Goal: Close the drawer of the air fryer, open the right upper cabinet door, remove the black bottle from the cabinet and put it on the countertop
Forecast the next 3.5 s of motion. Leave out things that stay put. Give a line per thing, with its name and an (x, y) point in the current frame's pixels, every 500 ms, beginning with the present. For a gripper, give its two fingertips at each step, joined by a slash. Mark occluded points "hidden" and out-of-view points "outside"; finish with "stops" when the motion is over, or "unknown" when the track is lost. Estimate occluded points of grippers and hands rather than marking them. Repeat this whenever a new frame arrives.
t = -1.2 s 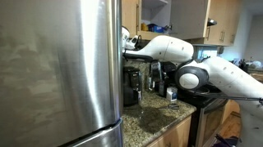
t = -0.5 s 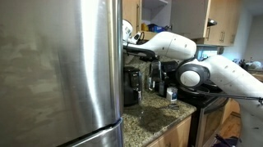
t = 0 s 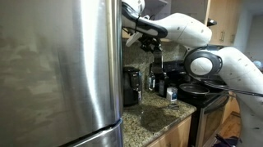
black bottle: (158, 62) (151, 55) (143, 57) (150, 50) (163, 34) (168, 29) (168, 31) (150, 54)
gripper: (161, 51)/(155, 54) (156, 48)/(149, 50) (148, 52)/(141, 54) (154, 42)/(146, 44) (171, 24)/(161, 26) (170, 31)/(160, 32) (169, 32)/(159, 34) (156, 53)/(148, 55)

